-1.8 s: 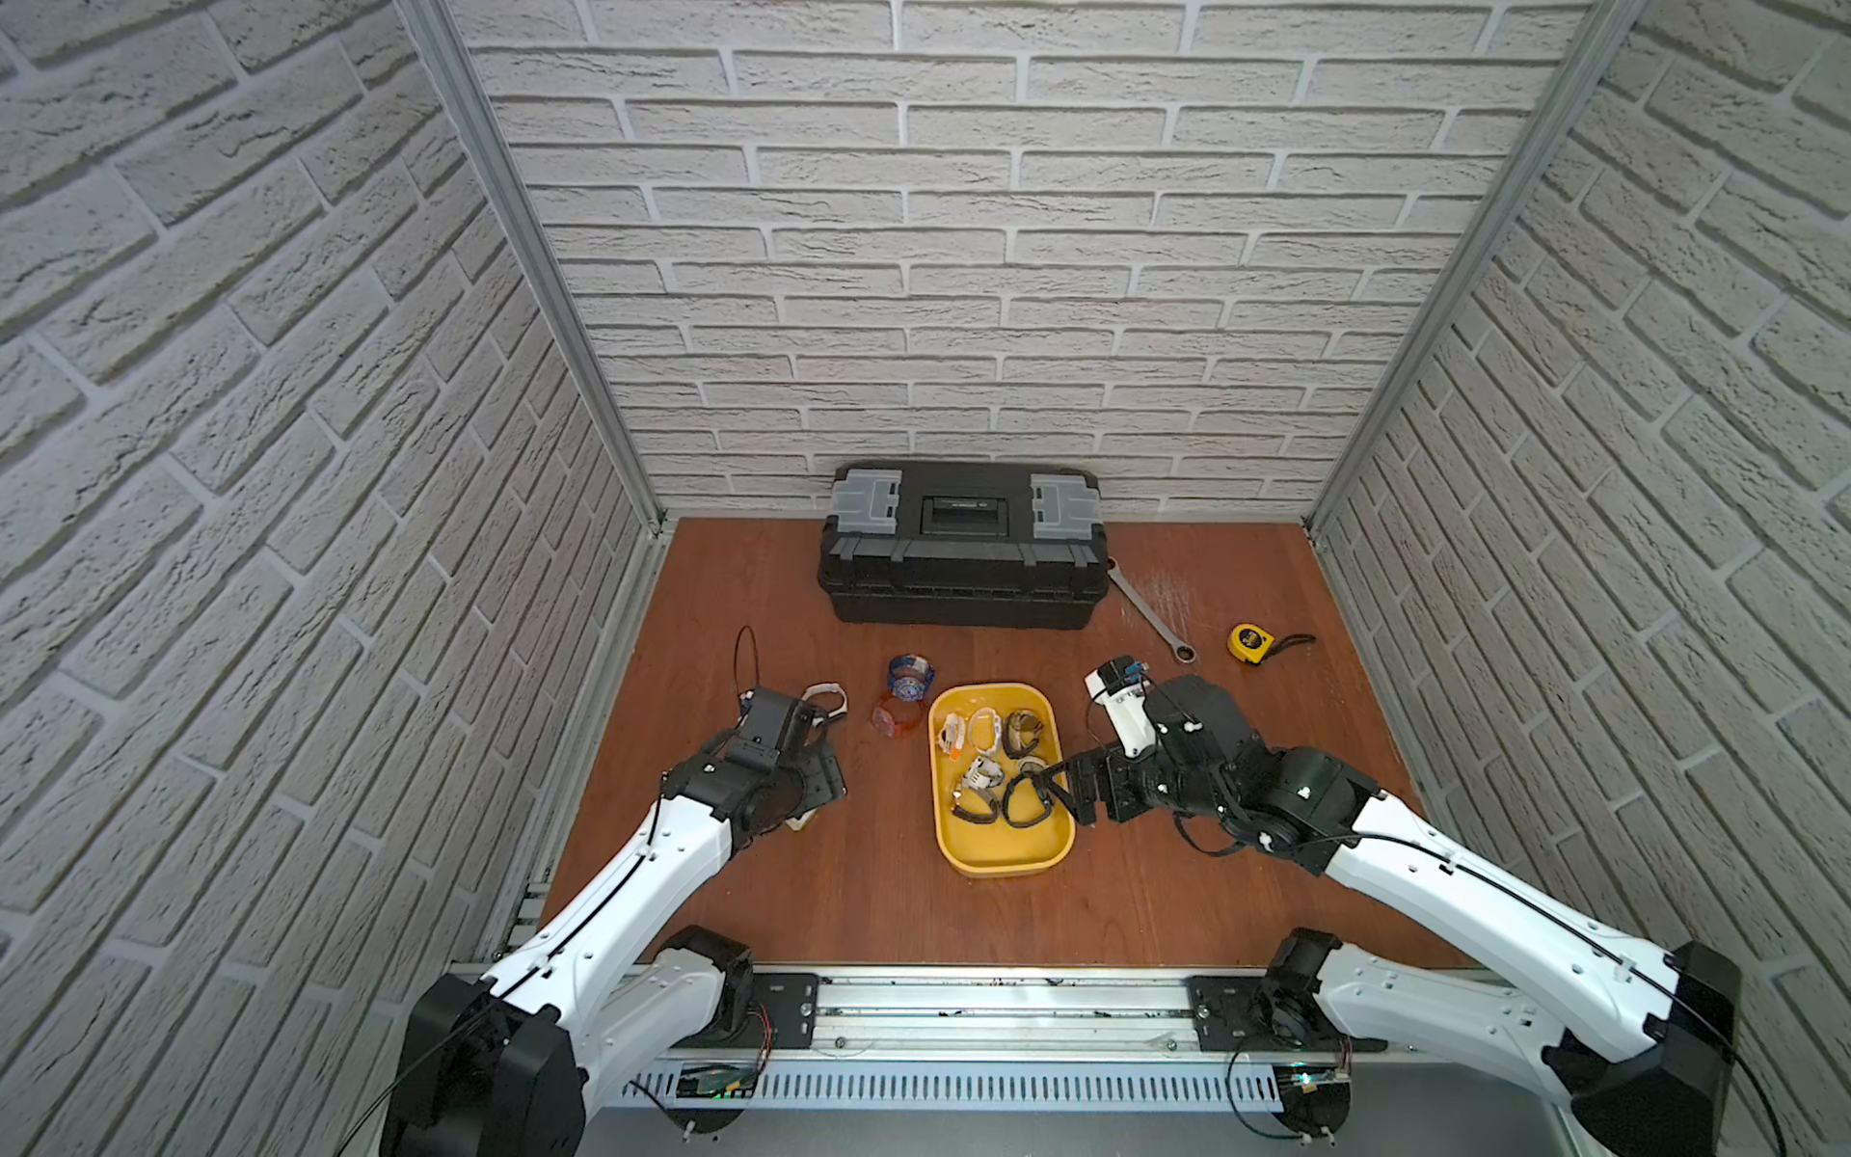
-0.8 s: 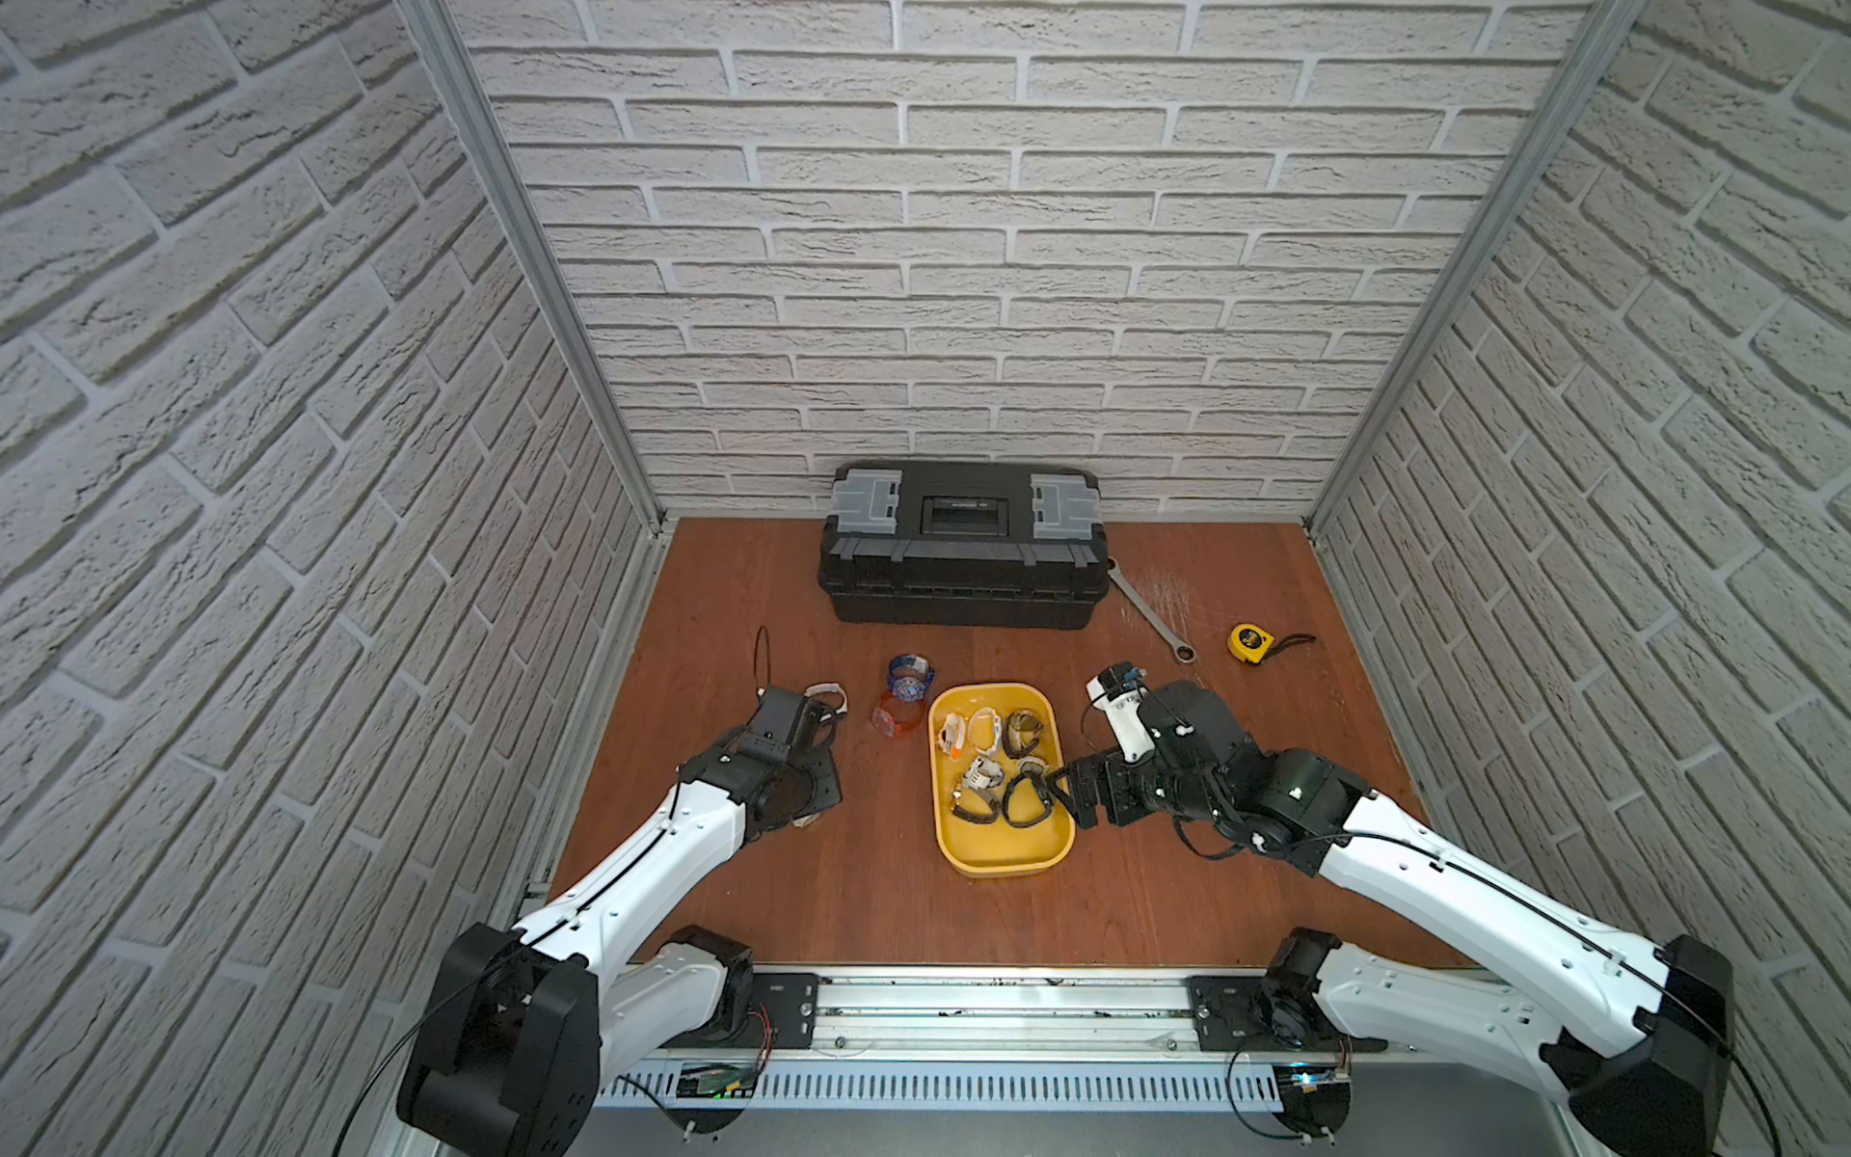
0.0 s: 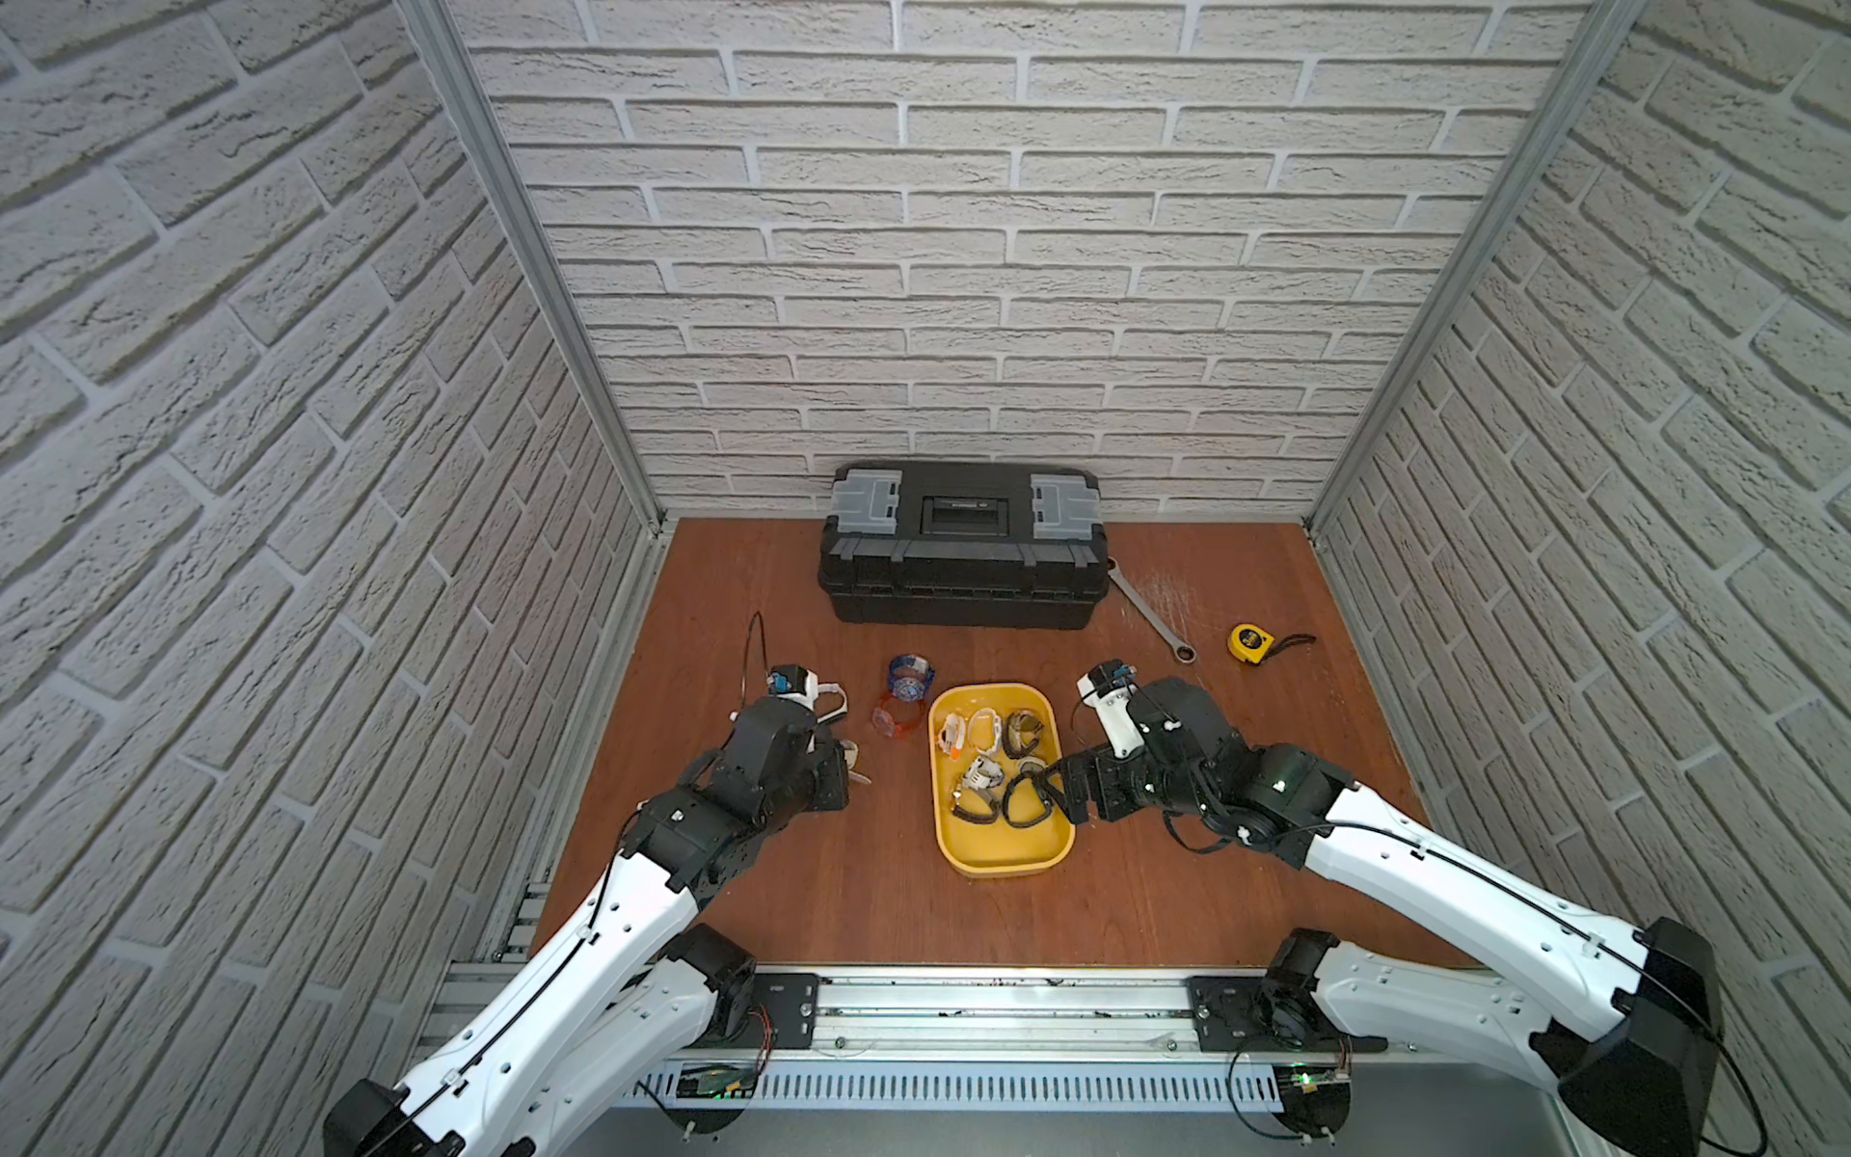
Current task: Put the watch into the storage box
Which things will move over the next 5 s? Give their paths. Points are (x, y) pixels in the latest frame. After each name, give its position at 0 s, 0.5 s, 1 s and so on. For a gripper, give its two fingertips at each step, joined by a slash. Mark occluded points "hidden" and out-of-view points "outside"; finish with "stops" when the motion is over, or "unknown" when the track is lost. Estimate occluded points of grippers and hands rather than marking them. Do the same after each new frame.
cream strap watch: (850, 764) (898, 728) (963, 761) (999, 778) hidden hidden hidden hidden (1027, 816) stops
robot's left gripper: (832, 753)/(843, 753) (883, 735)/(893, 737) (942, 753)/(950, 759) (995, 770)/(1001, 774) (1002, 803)/(1008, 808) (1009, 824)/(1015, 829) (1007, 814)/(1033, 834) (964, 776)/(1014, 811) (795, 799)/(868, 784) (793, 797)/(864, 782) (820, 780)/(878, 772)
robot's right gripper: (1040, 778)/(1103, 754) (962, 758)/(1006, 751) (952, 723)/(994, 730) (1052, 714)/(1096, 727) (1059, 728)/(1106, 741) (1059, 729)/(1107, 741) (1060, 734)/(1110, 745) (1054, 740)/(1105, 750) (1036, 770)/(1086, 766) (1019, 825)/(1067, 792) (1021, 850)/(1065, 803)

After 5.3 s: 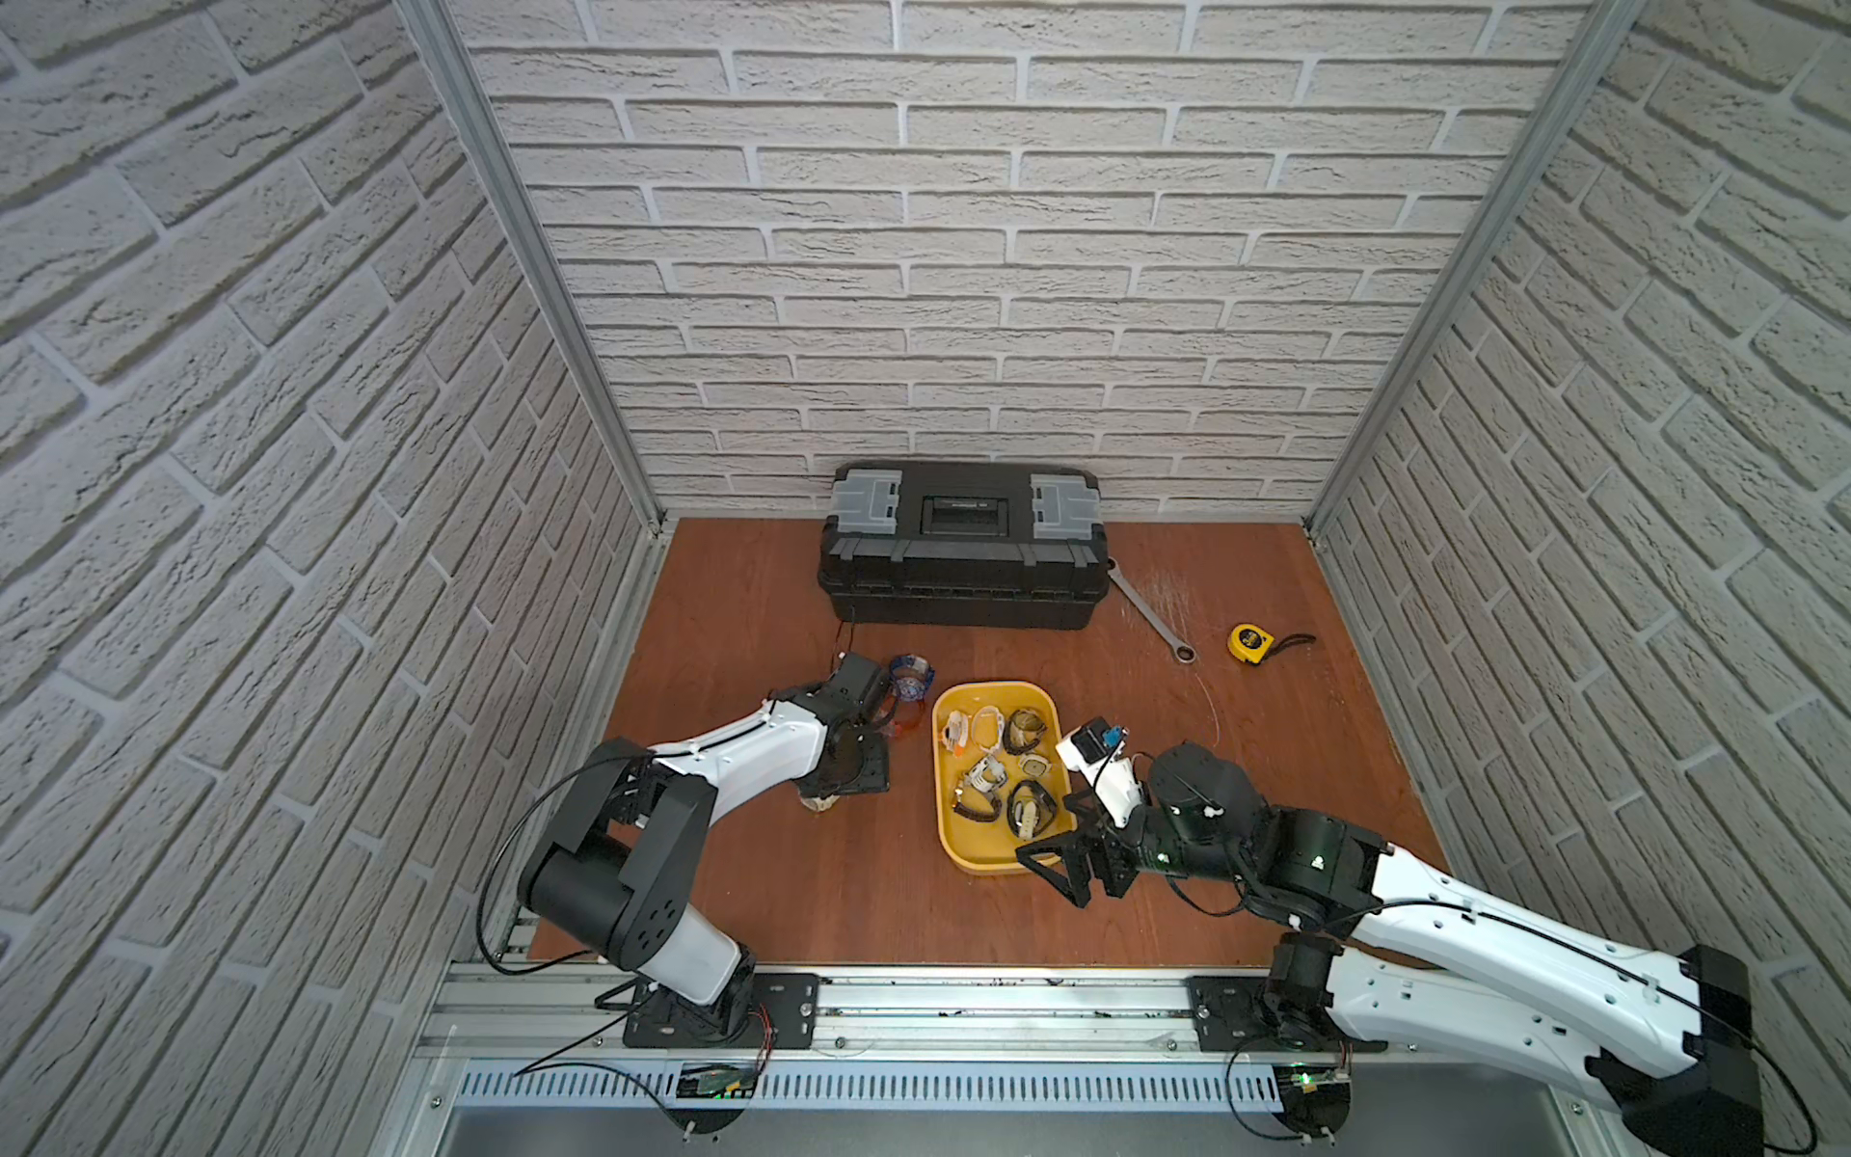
beige looped watch: (824, 790) (830, 790) hidden (980, 830) stops
robot's left gripper: (831, 783)/(876, 778) (849, 782)/(854, 782) (932, 763)/(937, 764) (993, 812)/(997, 814) (990, 831)/(1006, 837) (983, 798)/(1024, 813) (857, 682)/(911, 676) (844, 670)/(888, 662) (863, 650)/(902, 644) (875, 649)/(905, 646) (885, 674)/(922, 673)
robot's right gripper: (1019, 855)/(1063, 805) (1019, 854)/(1065, 804) (1041, 841)/(1088, 792) (1077, 836)/(1123, 789) stops

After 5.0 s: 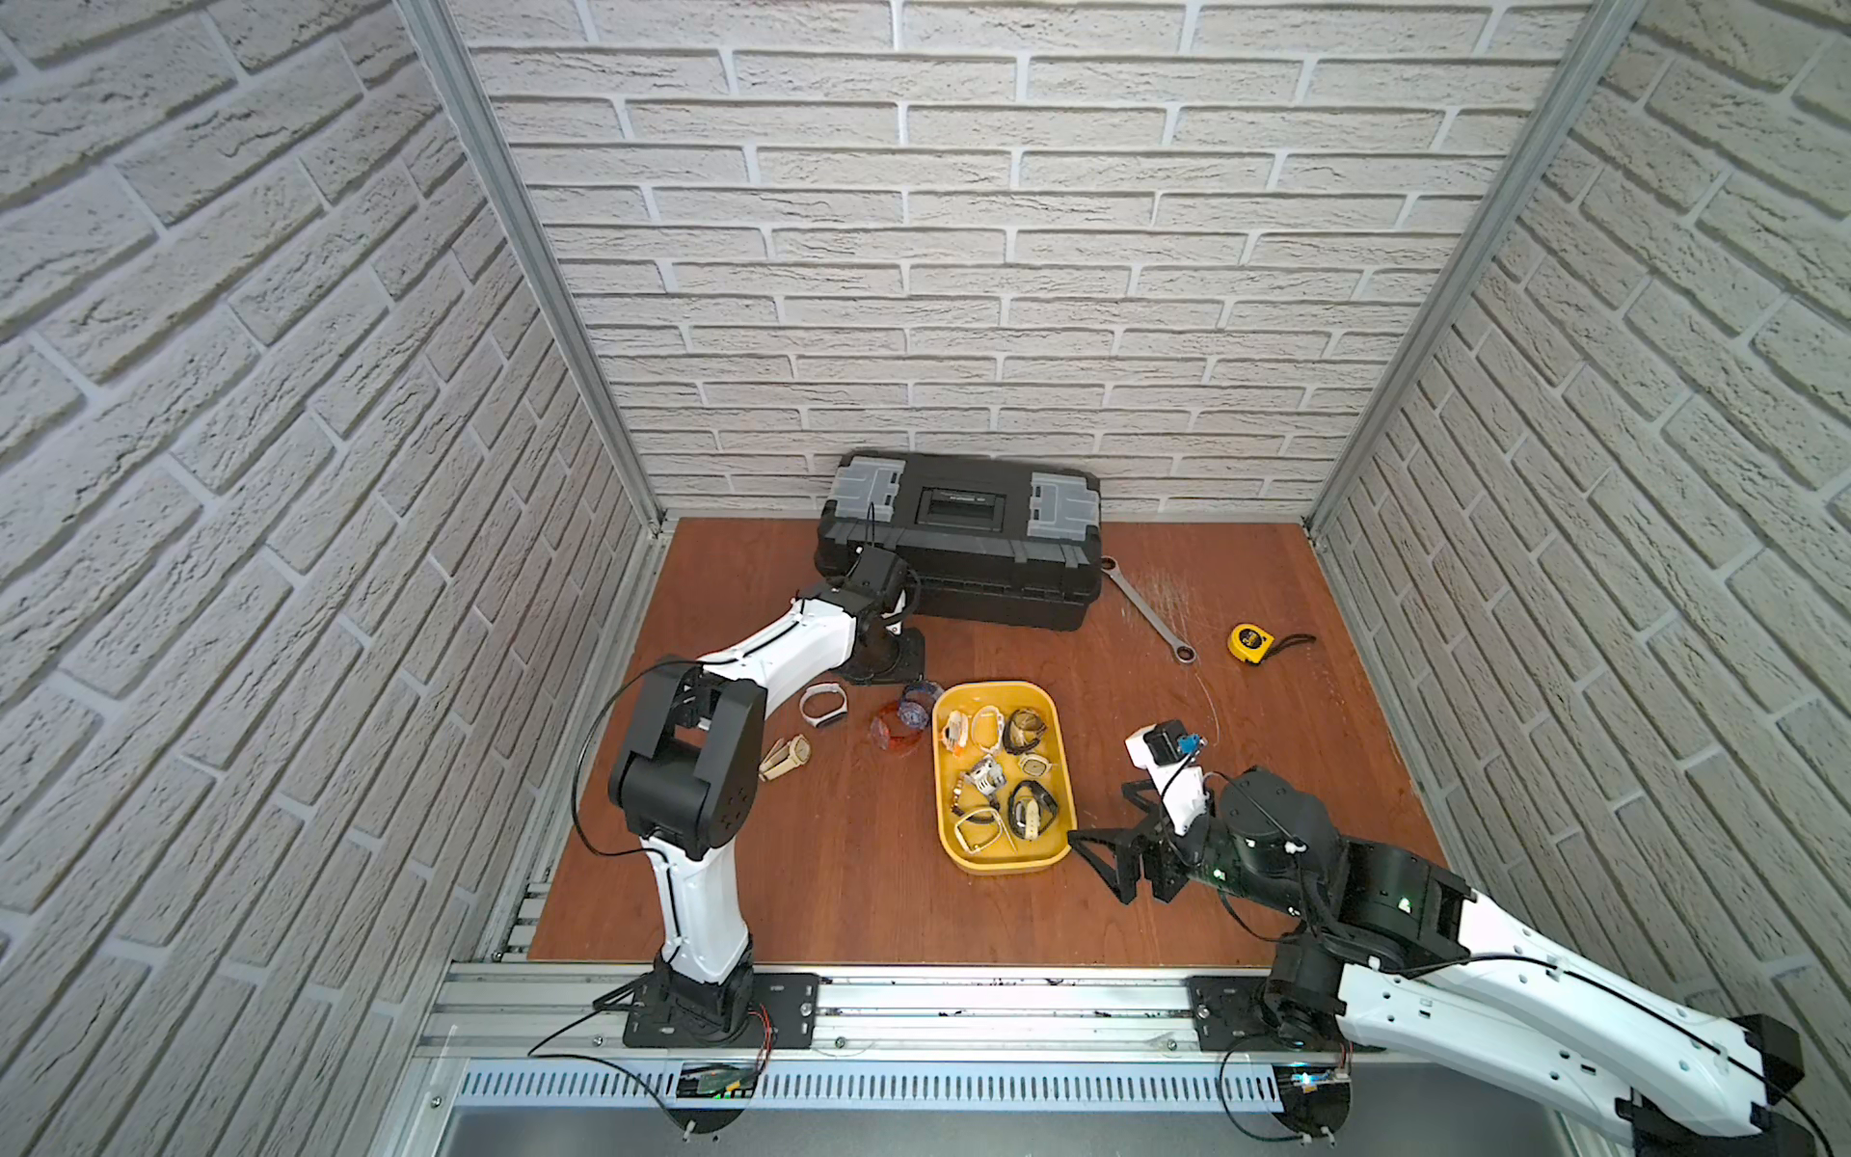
blue translucent watch: (917, 706) (914, 706) (921, 680) (950, 680) (986, 704) (983, 714) (977, 726) stops
robot's left gripper: (885, 674)/(922, 673) (899, 687)/(918, 687) (907, 689)/(911, 689) (945, 655)/(949, 656) (968, 686)/(972, 688) (973, 694)/(977, 696) (965, 705)/(968, 707) (956, 713)/(973, 722) (946, 682)/(990, 704) (830, 674)/(902, 672) (838, 715)/(894, 710)
robot's right gripper: (1069, 837)/(1122, 793) (1082, 836)/(1134, 792) (1084, 837)/(1137, 793) (1087, 836)/(1141, 794) (1101, 837)/(1154, 795) (1107, 836)/(1161, 795) (1111, 836)/(1164, 796) (1112, 836)/(1165, 796) (1103, 837)/(1157, 797) (1035, 834)/(1091, 796) (1003, 820)/(1056, 779)

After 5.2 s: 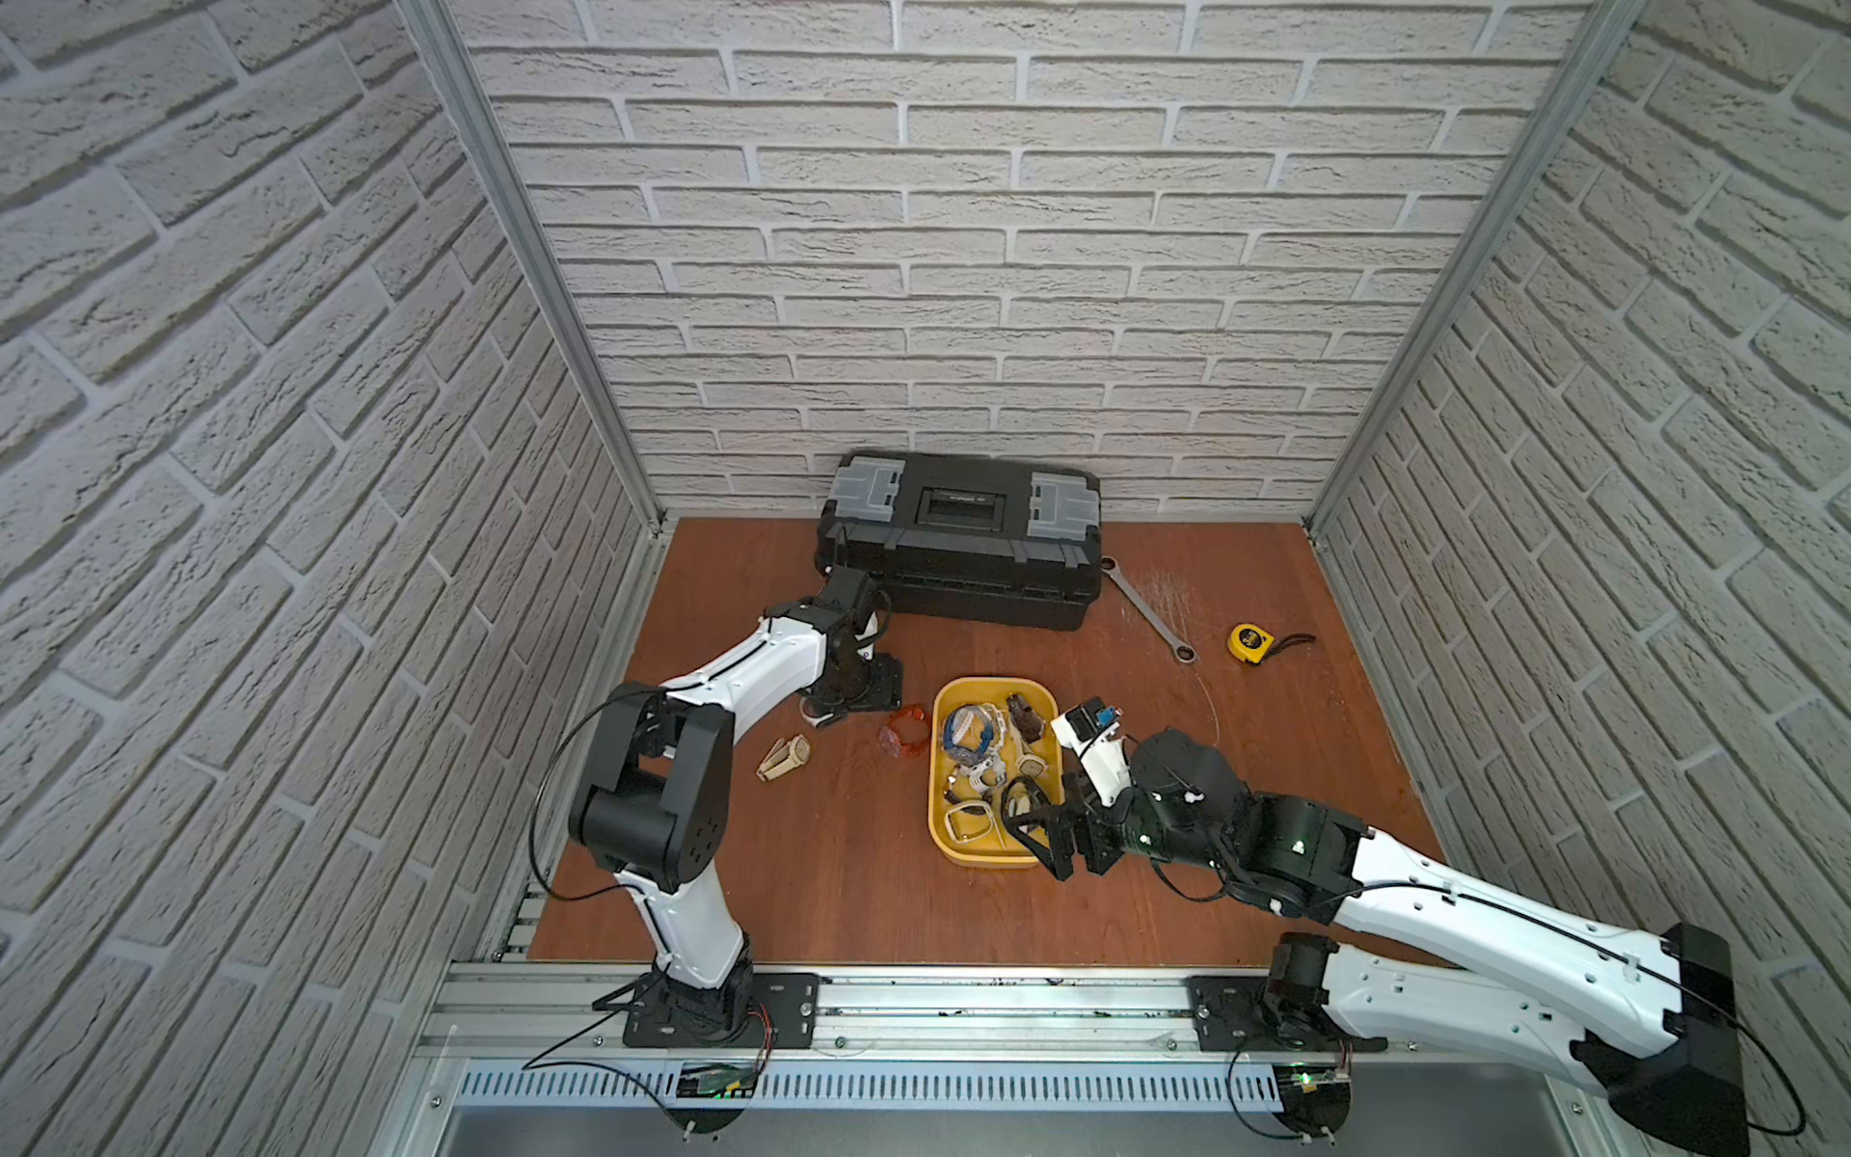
orange translucent watch: (905, 729) (905, 729) (911, 732) (940, 703) (1012, 734) (1020, 757) stops
robot's left gripper: (854, 706)/(901, 702) (879, 715)/(905, 716) (899, 723)/(903, 723) (901, 682)/(906, 684) (997, 709)/(1001, 712) (1005, 739)/(1009, 742) (995, 725)/(1025, 745) (923, 657)/(993, 683) (760, 710)/(819, 692) (762, 702)/(802, 687) (791, 698)/(815, 690)
robot's right gripper: (1009, 825)/(1061, 784) (1019, 828)/(1071, 785) (1029, 831)/(1082, 790) (1044, 824)/(1098, 784) (1078, 826)/(1132, 788) (1096, 833)/(1150, 796) (1100, 836)/(1155, 800) (1065, 831)/(1124, 797) (1000, 819)/(1056, 781) (993, 827)/(1048, 787) (988, 829)/(1042, 787)

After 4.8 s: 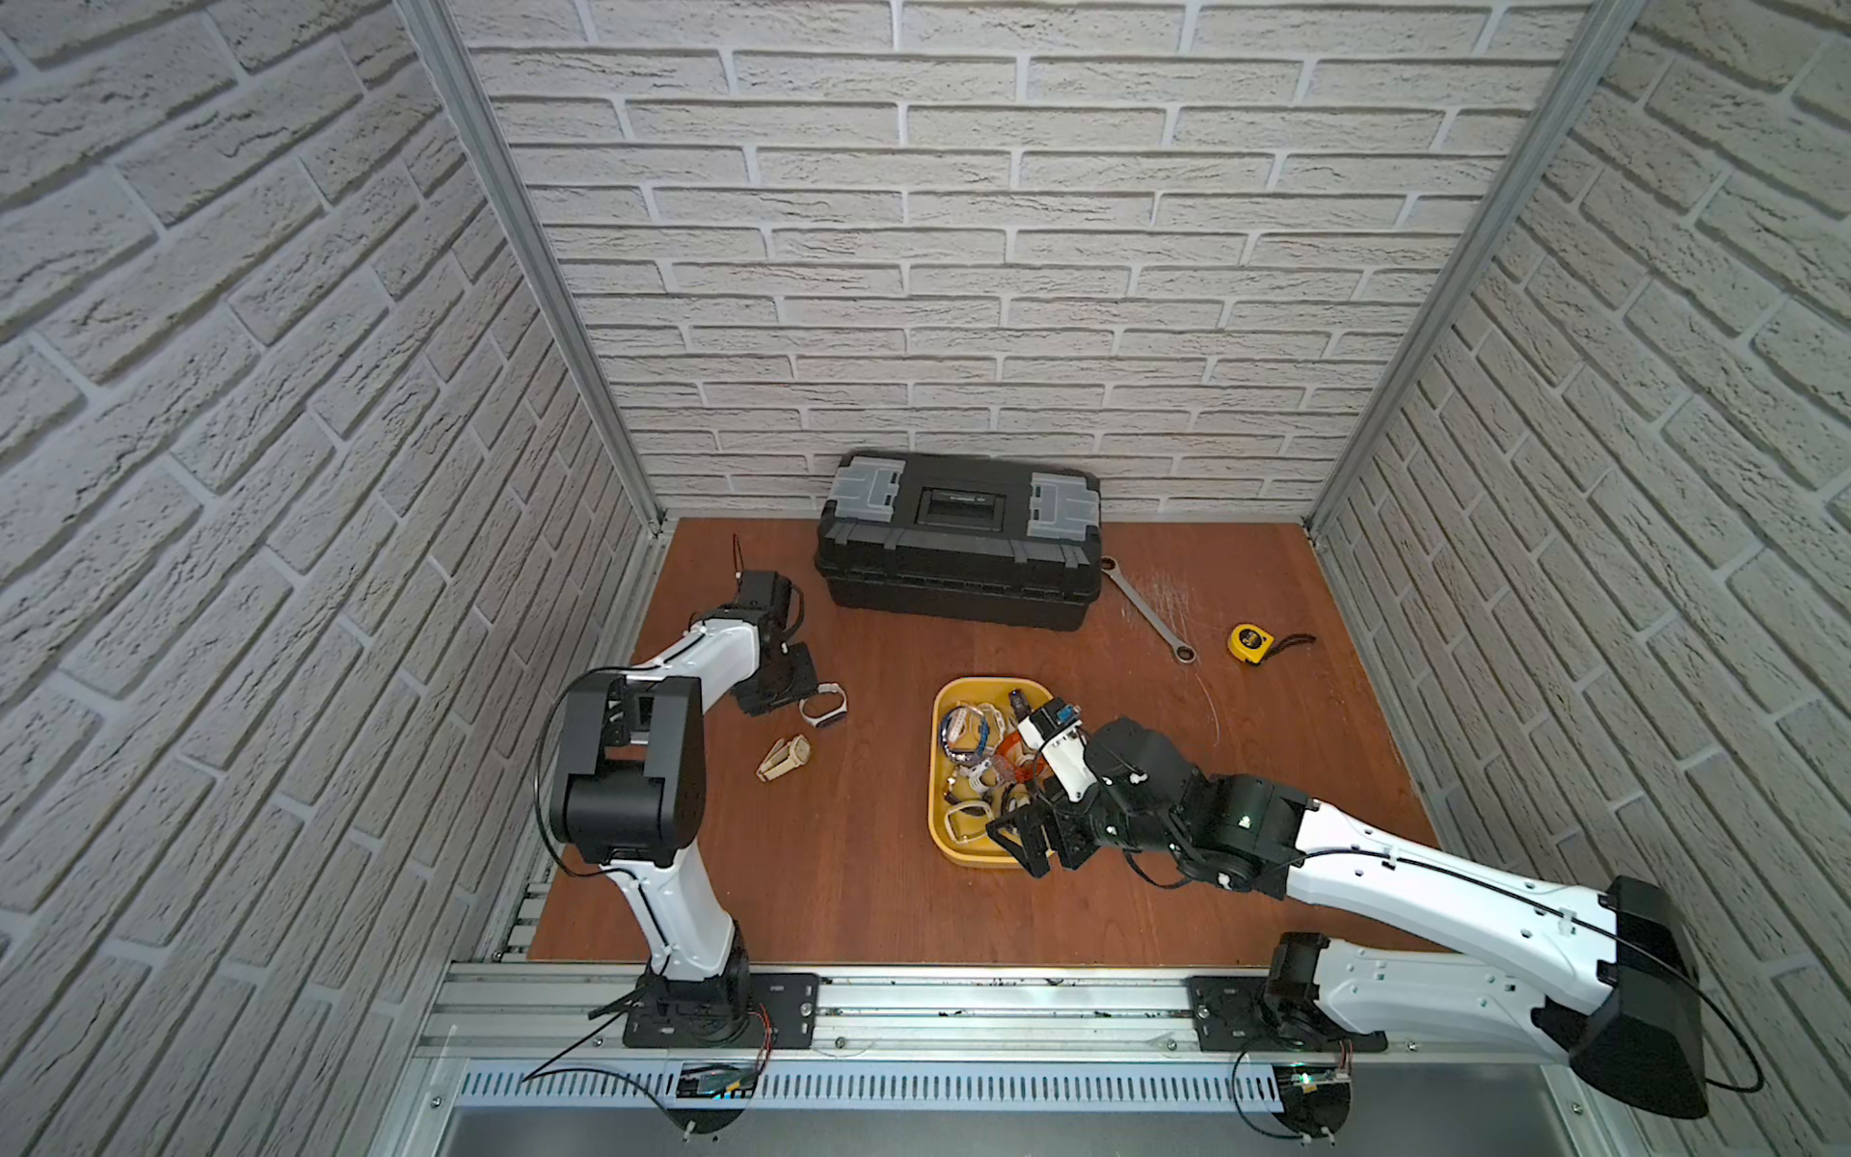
white band watch: (824, 703) (824, 694) (842, 701) (848, 702) (852, 703) (899, 701) (976, 756) (1002, 794) (992, 813) stops
robot's left gripper: (777, 702)/(808, 690) (806, 691)/(817, 688) (829, 695)/(831, 694) (817, 690)/(846, 686) (833, 709)/(838, 709) (867, 699)/(871, 699) (968, 747)/(971, 748) (977, 788)/(981, 789) (955, 796)/(979, 806) (932, 769)/(980, 788) (873, 750)/(905, 752)
robot's right gripper: (989, 830)/(1044, 788) (988, 829)/(1043, 786) (990, 826)/(1044, 783) (990, 825)/(1045, 782) (995, 822)/(1050, 780) (1011, 821)/(1067, 779) (1041, 821)/(1098, 782) stops

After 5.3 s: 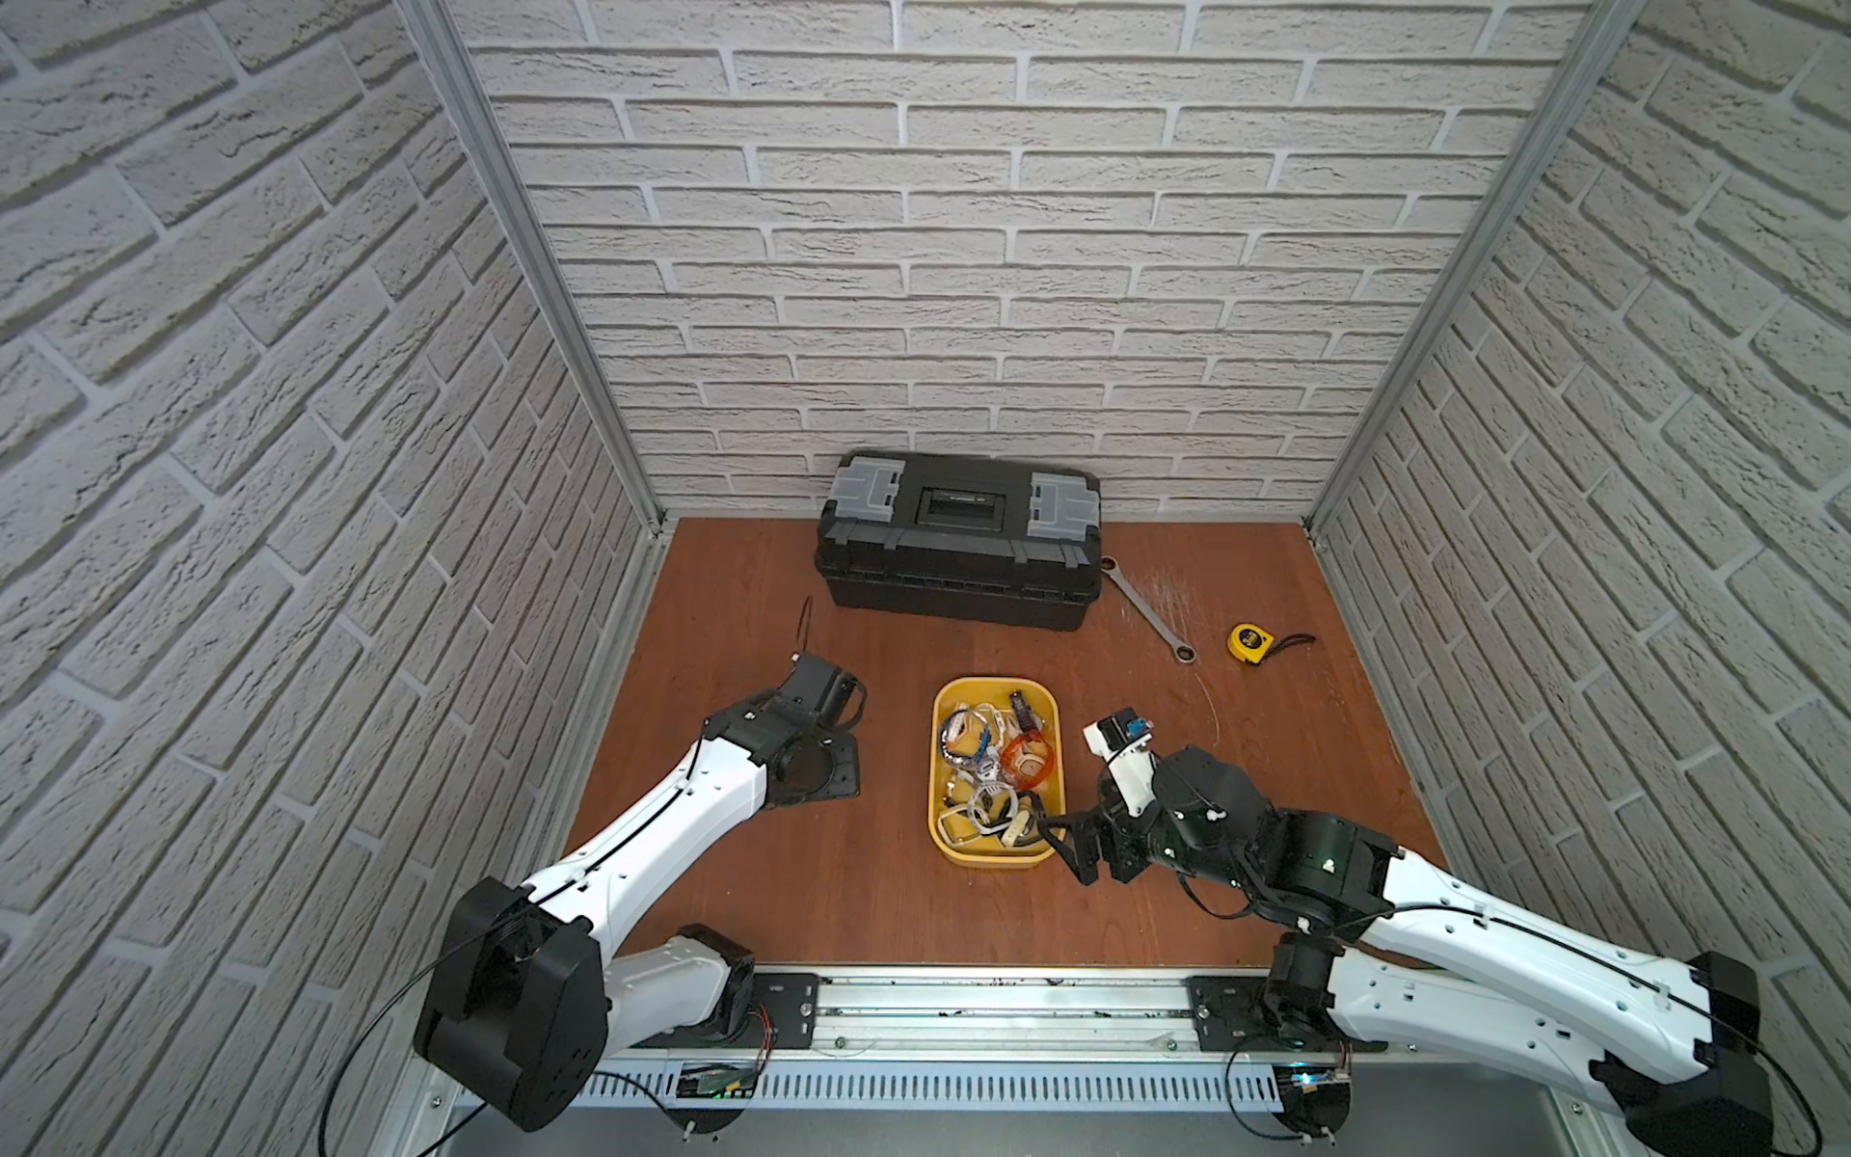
tan folded watch: hidden hidden (784, 758) (792, 764) (877, 747) (969, 751) stops
robot's left gripper: (810, 781)/(851, 775) (770, 765)/(806, 754) (780, 742)/(807, 736) (806, 752)/(813, 750) (900, 711)/(908, 712) (968, 732)/(976, 734) (991, 740)/(1002, 743) (972, 720)/(1018, 731) (772, 619)/(851, 609) (647, 692)/(722, 666) (689, 700)/(758, 689)
robot's right gripper: (1040, 827)/(1098, 789) (1037, 828)/(1094, 790) (1033, 830)/(1091, 791) (1038, 828)/(1096, 789) (1050, 822)/(1109, 784) (1073, 828)/(1132, 792) (1080, 830)/(1139, 794) (1077, 830)/(1138, 795) (1151, 717)/(1224, 728) (1210, 687)/(1286, 700) (1180, 687)/(1250, 689)

